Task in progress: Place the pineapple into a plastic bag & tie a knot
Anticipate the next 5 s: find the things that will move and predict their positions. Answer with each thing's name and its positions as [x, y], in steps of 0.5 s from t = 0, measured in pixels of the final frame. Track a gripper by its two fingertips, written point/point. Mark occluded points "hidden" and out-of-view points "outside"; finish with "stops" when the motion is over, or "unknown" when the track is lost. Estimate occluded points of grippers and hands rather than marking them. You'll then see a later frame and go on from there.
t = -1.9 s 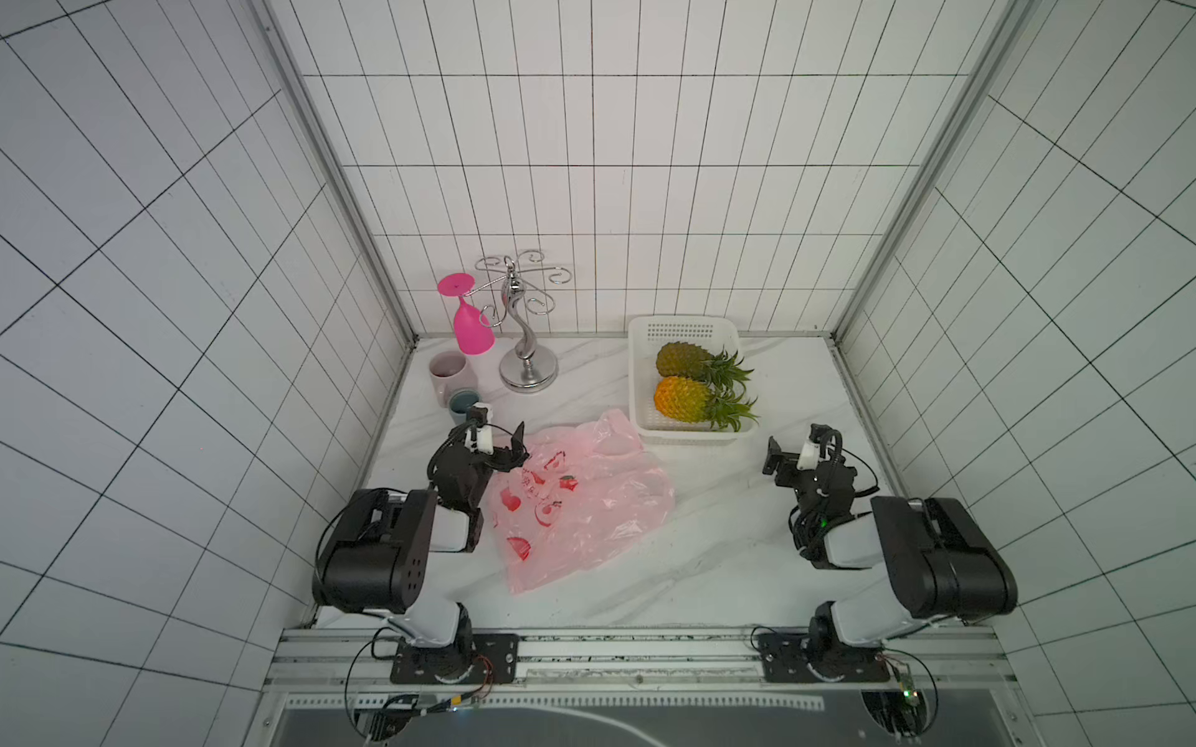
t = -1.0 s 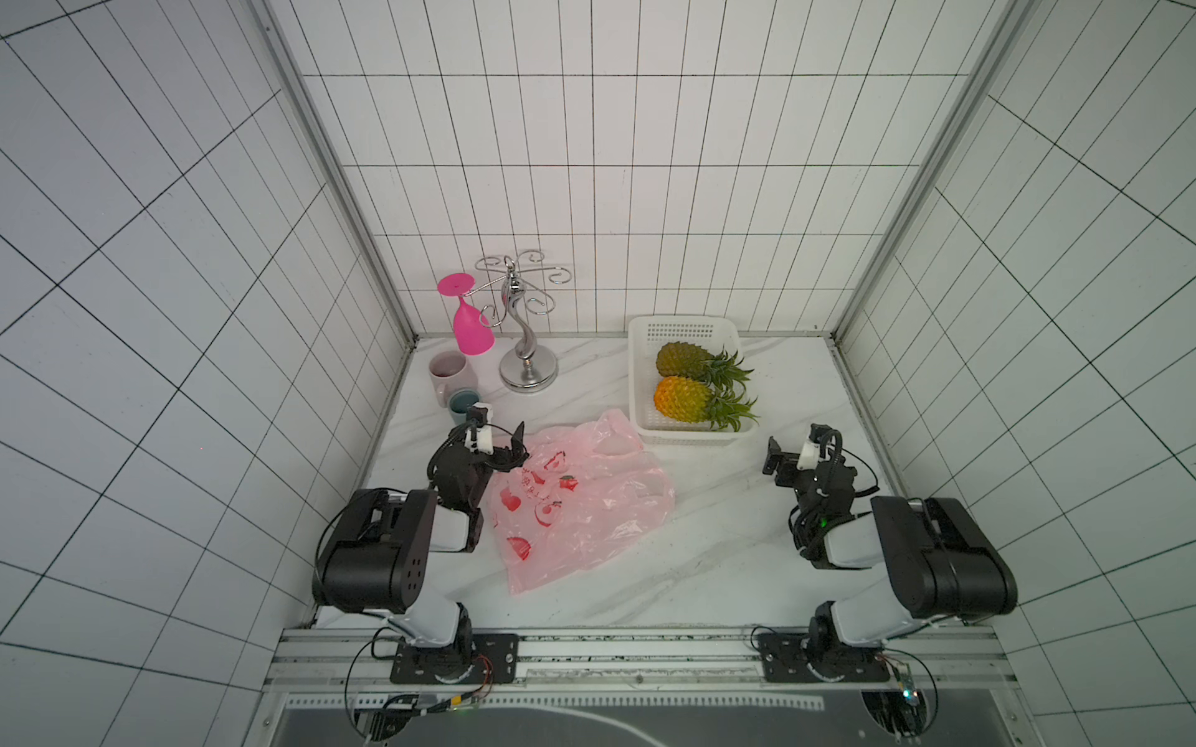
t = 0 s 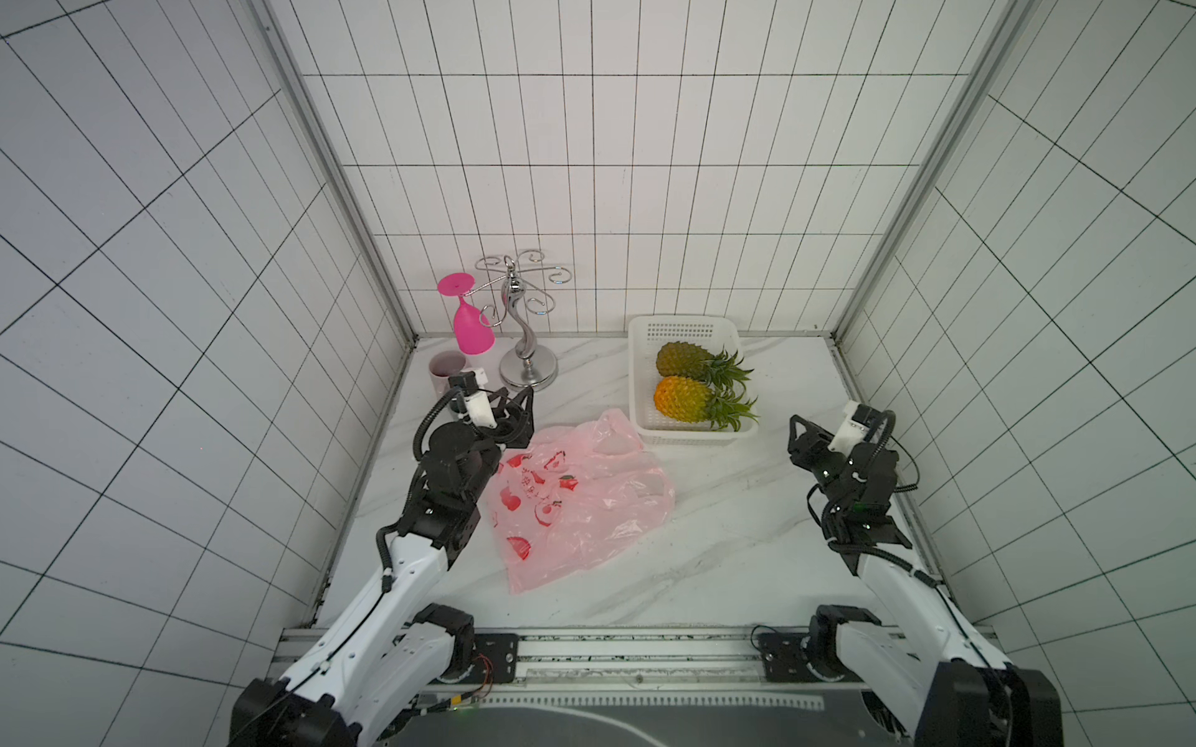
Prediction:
robot's left gripper: [507, 391]/[531, 390] [568, 470]/[581, 468] [568, 488]/[590, 481] [571, 507]/[595, 496] [571, 517]/[595, 506] [587, 501]/[587, 501] [585, 482]/[585, 482] [584, 473]/[584, 473] [583, 469]/[583, 469] [580, 478]/[580, 478] [580, 487]/[580, 487]
robot's right gripper: [791, 418]/[805, 425] [657, 472]/[678, 463] [637, 488]/[638, 487] [628, 522]/[629, 521] [620, 541]/[620, 540] [625, 538]/[626, 536] [662, 468]/[688, 447] [669, 442]/[690, 438] [666, 423]/[690, 418] [745, 370]/[780, 377] [729, 384]/[759, 391]

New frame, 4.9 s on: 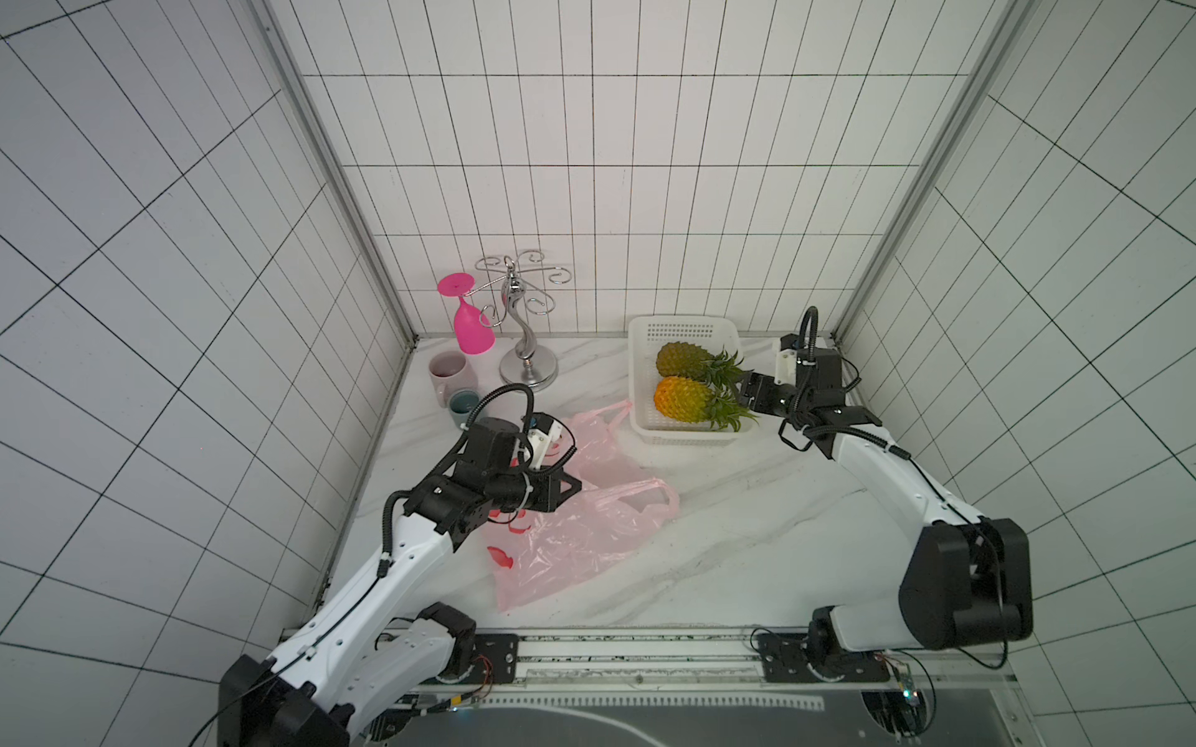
pink plastic bag: [574, 508] [574, 508] [574, 508] [574, 507] [574, 502] [572, 499] [571, 500] [564, 503] [556, 508] [550, 515] [548, 519]
yellow pineapple: [701, 402] [701, 402] [693, 400] [697, 396] [685, 394] [658, 431] [626, 456] [595, 471] [580, 486] [580, 495] [583, 499]
robot's right gripper: [732, 383]/[764, 390] [719, 401]/[745, 408] [722, 403]/[731, 406] [715, 395]/[716, 395] [712, 384]/[713, 384] [689, 424]/[690, 424] [647, 449]/[648, 449] [611, 464]/[611, 464] [604, 482]/[604, 482] [617, 474]/[630, 474] [704, 370]/[733, 376]

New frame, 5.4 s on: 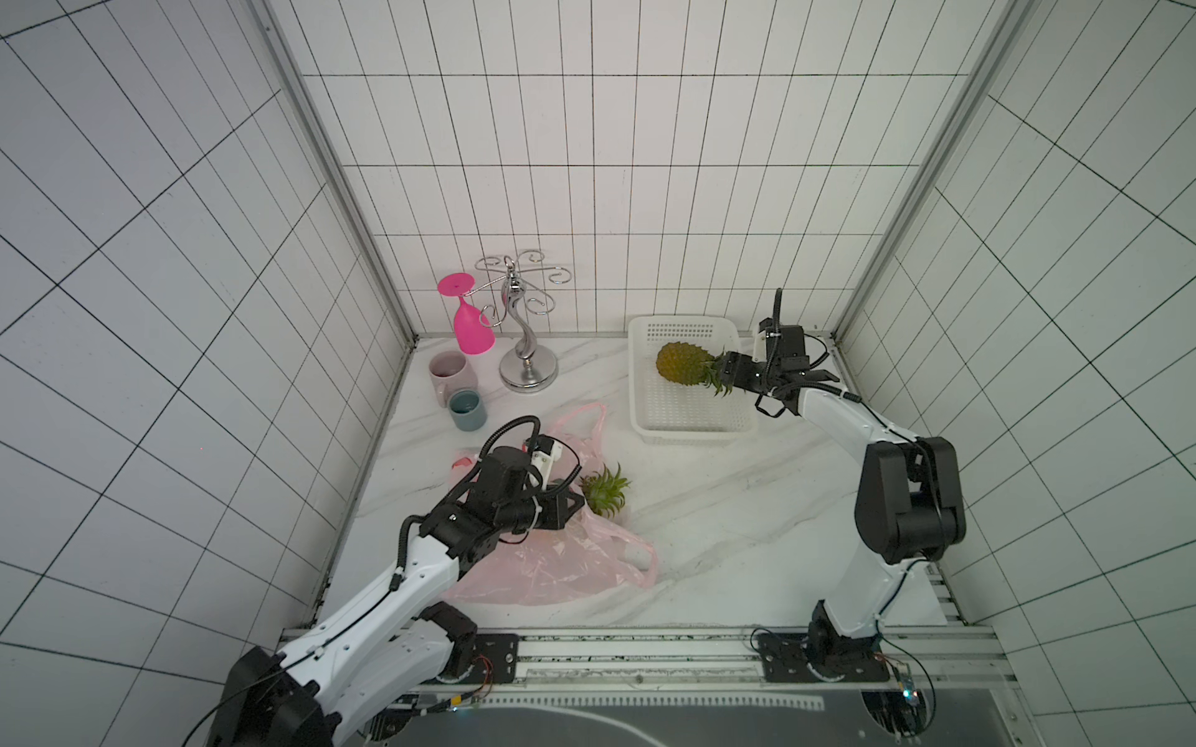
pink plastic bag: [548, 519] [548, 519] [548, 519] [547, 519] [546, 517] [544, 514] [535, 510] [527, 508] [527, 509] [523, 514] [513, 522]
greenish-brown pineapple: [701, 366] [693, 364] [691, 361] [680, 383] [622, 431] [610, 461] [599, 460] [595, 459] [590, 450] [574, 444] [561, 474]
robot's left gripper: [583, 502]/[584, 502] [583, 503]/[583, 503] [581, 504]/[582, 504] [573, 499]/[573, 499] [566, 486]/[566, 487] [563, 487]/[563, 487] [568, 484]/[569, 484] [567, 483]/[567, 483] [567, 485]/[567, 485] [566, 485]/[566, 485] [556, 485]/[558, 485]
robot's right gripper: [718, 366]/[749, 375] [718, 360]/[730, 365] [709, 346]/[710, 347] [711, 342]/[712, 342] [648, 399]/[648, 399] [625, 431]/[625, 432] [616, 431]/[616, 431] [615, 433]/[615, 433] [614, 421]/[614, 422] [585, 421]/[584, 422] [579, 452]/[579, 452]

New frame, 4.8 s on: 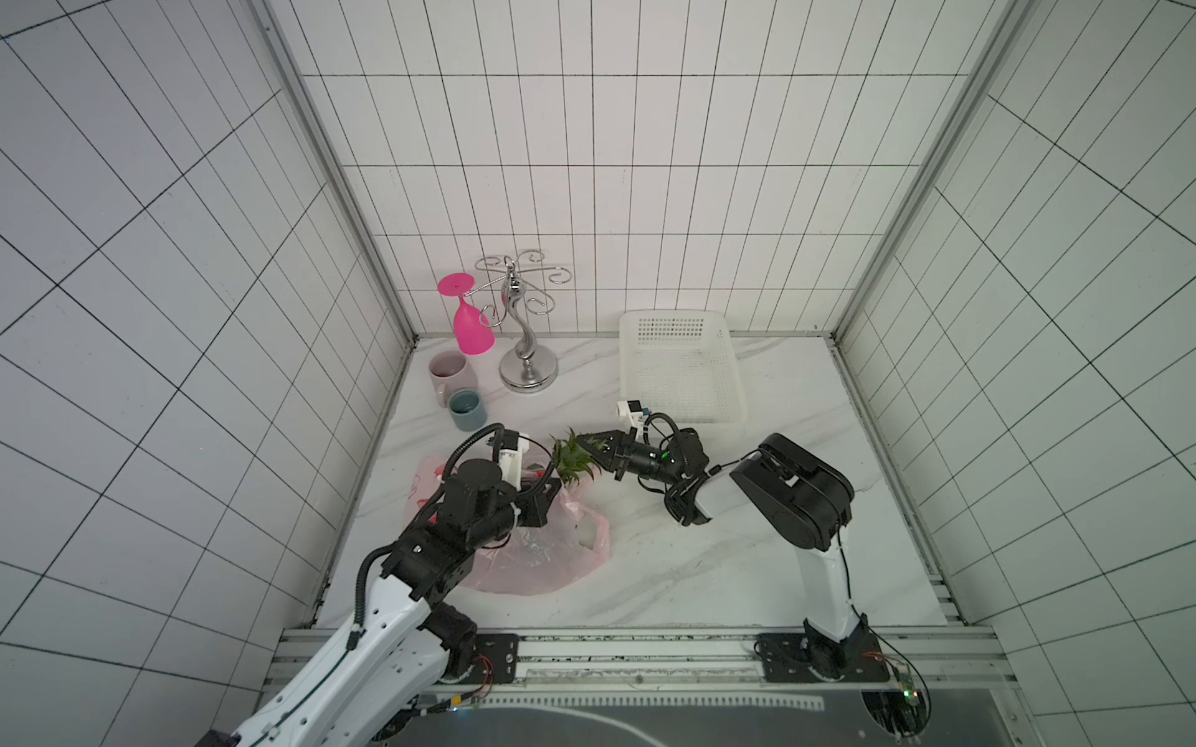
pink plastic bag: [514, 519] [512, 527] [527, 515] [566, 491] [578, 498] [574, 519] [574, 532] [573, 540] stops
greenish-brown pineapple: [559, 469] [564, 486] [602, 448] [637, 424] [638, 432] [619, 457] [611, 491] [624, 514] [626, 516] stops
robot's left gripper: [560, 483]/[560, 483] [561, 486]/[561, 486] [610, 465]/[610, 465] [653, 425]/[653, 425] [616, 472]/[616, 472] [582, 487]/[597, 491] [531, 470]/[562, 467] [519, 458]/[550, 449] [557, 423]/[589, 425] [589, 411]/[621, 427] [608, 441]/[612, 444]
robot's right gripper: [576, 440]/[576, 441] [587, 456]/[587, 457] [625, 412]/[625, 412] [659, 390]/[659, 391] [653, 400]/[653, 400] [635, 442]/[634, 442] [628, 468]/[628, 469] [637, 495]/[638, 495] [637, 494]/[638, 495] [642, 488]/[646, 490] [656, 480]/[668, 482]

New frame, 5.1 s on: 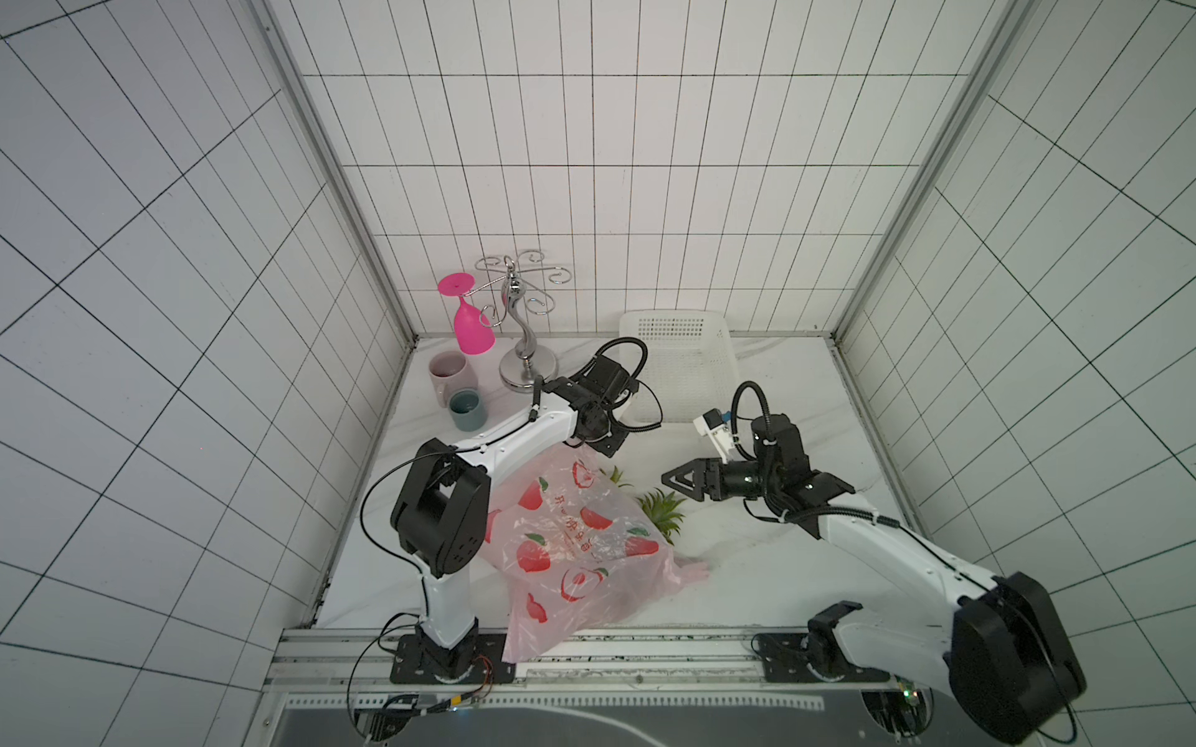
pink plastic bag: [574, 543] [574, 543] [574, 543] [574, 543] [577, 542] [599, 535] [615, 526] stops
yellow pineapple: [587, 504] [587, 504] [587, 504] [587, 504] [587, 504] hidden [617, 488] [617, 484] hidden hidden hidden
greenish-brown pineapple: [634, 523] [634, 523] [634, 523] [634, 523] [637, 520] [657, 501] [659, 480] stops
robot's left gripper: [610, 441]/[610, 442] [611, 438]/[612, 438] [614, 437]/[614, 437] [615, 437]/[615, 437] [614, 434]/[615, 434] [607, 405]/[608, 405] [567, 383]/[567, 383] [573, 383]/[574, 383] [584, 411]/[584, 411] [590, 413]/[590, 413] [594, 415]/[594, 415]
robot's right gripper: [662, 479]/[675, 478] [686, 511]/[702, 508] [687, 555]/[703, 560] [682, 576]/[691, 583] [689, 557]/[689, 557] [717, 480]/[718, 480] [743, 423]/[744, 423] [720, 370]/[738, 370] [685, 407]/[710, 416] [680, 435]/[699, 445] [680, 446]/[699, 457]

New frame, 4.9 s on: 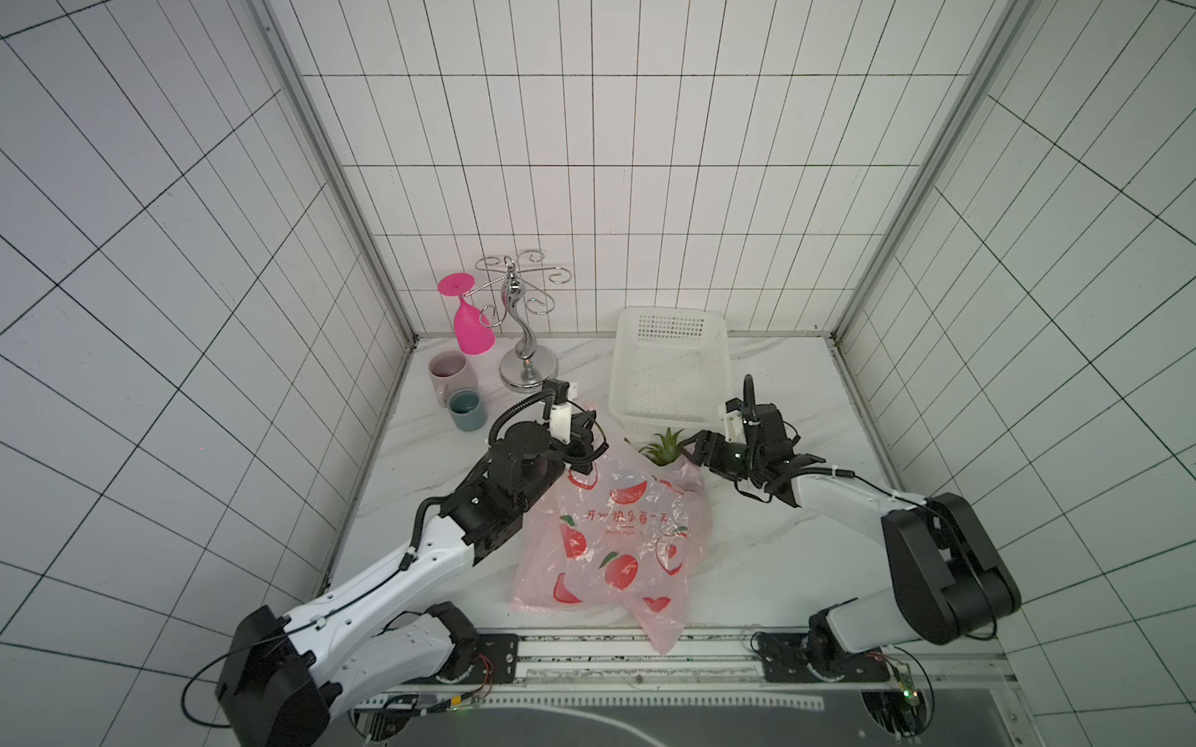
pink plastic bag: [617, 532] [617, 534] [624, 527] [643, 497] [651, 462] [654, 456] [656, 466] [656, 475] [658, 487] stops
robot's left gripper: [594, 414]/[594, 414] [595, 419]/[595, 420] [584, 423]/[584, 423] [568, 383]/[568, 383] [559, 385]/[559, 385] [587, 406]/[587, 406] [600, 415]/[600, 415] [600, 420]/[600, 420] [603, 431]/[603, 431] stops
robot's right gripper: [679, 446]/[699, 457] [690, 445]/[690, 446] [714, 432]/[715, 432] [720, 358]/[720, 358] [747, 362]/[748, 362] [734, 357]/[758, 348] [663, 383]/[677, 368] [619, 399]/[640, 376] [598, 411]/[620, 396] [593, 407]/[608, 399] [593, 413]/[604, 409]

